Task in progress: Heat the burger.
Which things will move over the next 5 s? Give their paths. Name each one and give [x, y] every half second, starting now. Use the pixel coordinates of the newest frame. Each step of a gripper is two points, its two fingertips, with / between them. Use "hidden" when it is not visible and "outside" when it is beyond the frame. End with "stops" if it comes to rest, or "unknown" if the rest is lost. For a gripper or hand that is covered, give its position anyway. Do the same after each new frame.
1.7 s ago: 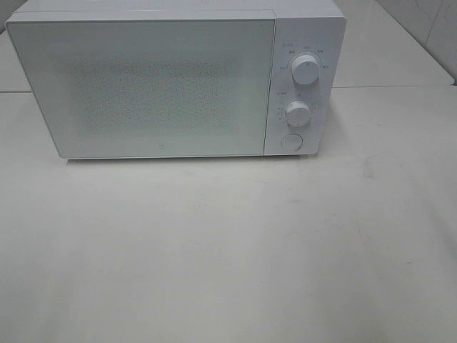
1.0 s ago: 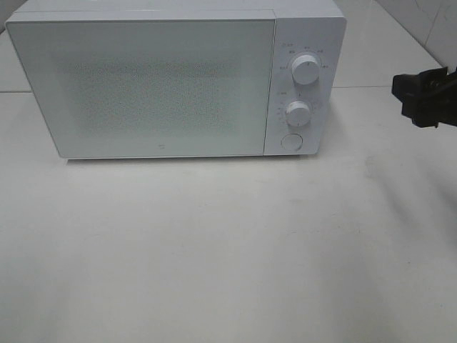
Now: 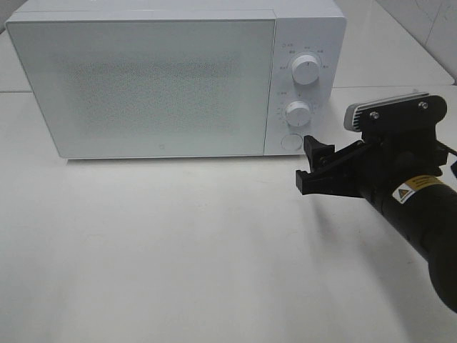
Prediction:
right gripper: [305, 144]/[310, 141] [305, 142]/[310, 141] [310, 139]/[313, 141] [321, 149]/[322, 154] [312, 149]/[313, 154] [304, 147]/[304, 152] [293, 145]/[294, 150] [289, 143]/[290, 148] stops

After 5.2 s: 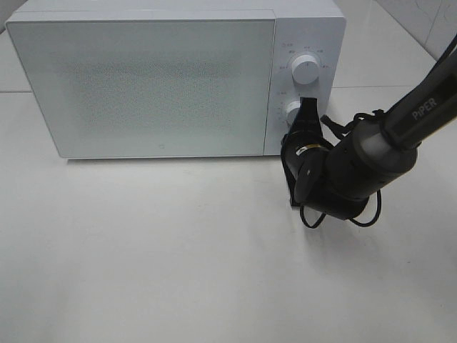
white microwave door: [148, 88] [140, 114] [104, 143] [89, 153] stops
right gripper: [289, 139]/[290, 144] [287, 137]/[288, 142] [287, 136]/[288, 141] [287, 137]/[288, 142] [273, 131]/[275, 136] [257, 137]/[271, 136] [293, 164]/[307, 147] [317, 187]/[328, 167] [324, 161]/[329, 140] [304, 169]/[306, 142] [274, 172]/[274, 142]

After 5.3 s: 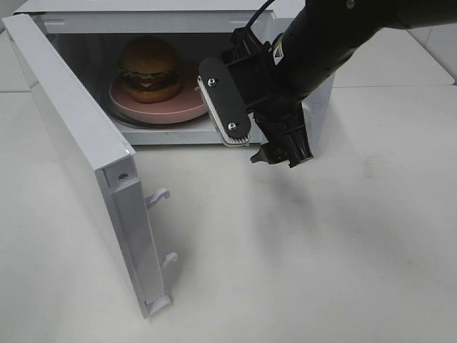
burger: [150, 69] [150, 69] [150, 69] [150, 69] [150, 69] [150, 69] [150, 69] [153, 69] [159, 68] [162, 74] [156, 92]
pink plate: [166, 92] [166, 92] [166, 92] [166, 92] [166, 92] [166, 92] [166, 93] [167, 94] [170, 91] [172, 97] [169, 116]
right gripper: [251, 159]/[252, 130] [231, 149]/[230, 120] [216, 143]/[214, 114] [196, 138]/[195, 108] [184, 134]/[184, 104] [178, 127]/[179, 101] [182, 122]/[182, 109] [181, 119]/[181, 112] [183, 116]/[183, 109] [188, 122]/[188, 114] [197, 140]/[196, 132]

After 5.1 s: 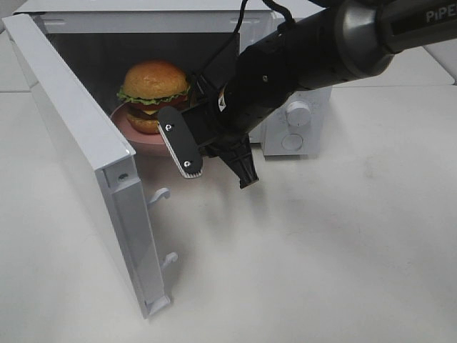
burger: [154, 97] [157, 94] [165, 87] [197, 101] [227, 110] [275, 118] [355, 111] [426, 106] [451, 107] hidden hidden
pink plate: [169, 121] [173, 119] [181, 115] [214, 132] [251, 147] [309, 163] [390, 163] [442, 152] [448, 146] hidden hidden
right gripper: [200, 144]/[199, 137] [209, 143]/[208, 136] [221, 141]/[220, 134] [254, 163]/[252, 155] [293, 192]/[290, 183] [357, 224]/[351, 208] [408, 235]/[401, 216] outside outside outside outside

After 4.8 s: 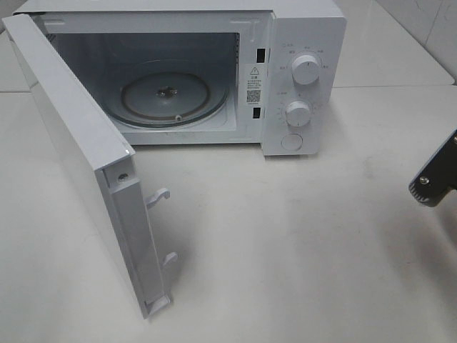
right gripper: outside outside [454, 263]/[451, 253] [454, 261]/[451, 250] [455, 259]/[452, 242] [456, 259]/[453, 227] [448, 275]/[454, 232] outside outside outside outside

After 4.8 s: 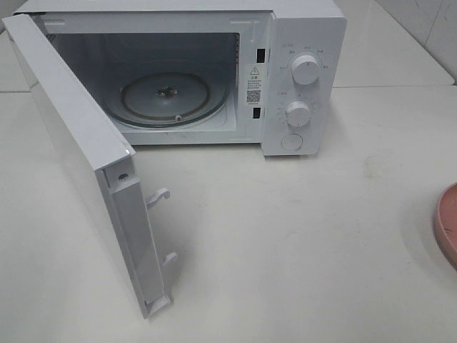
white microwave door: [87, 154] [87, 154] [87, 154] [87, 154] [87, 154] [87, 154] [87, 154] [87, 154] [87, 154] [91, 152] [116, 135]

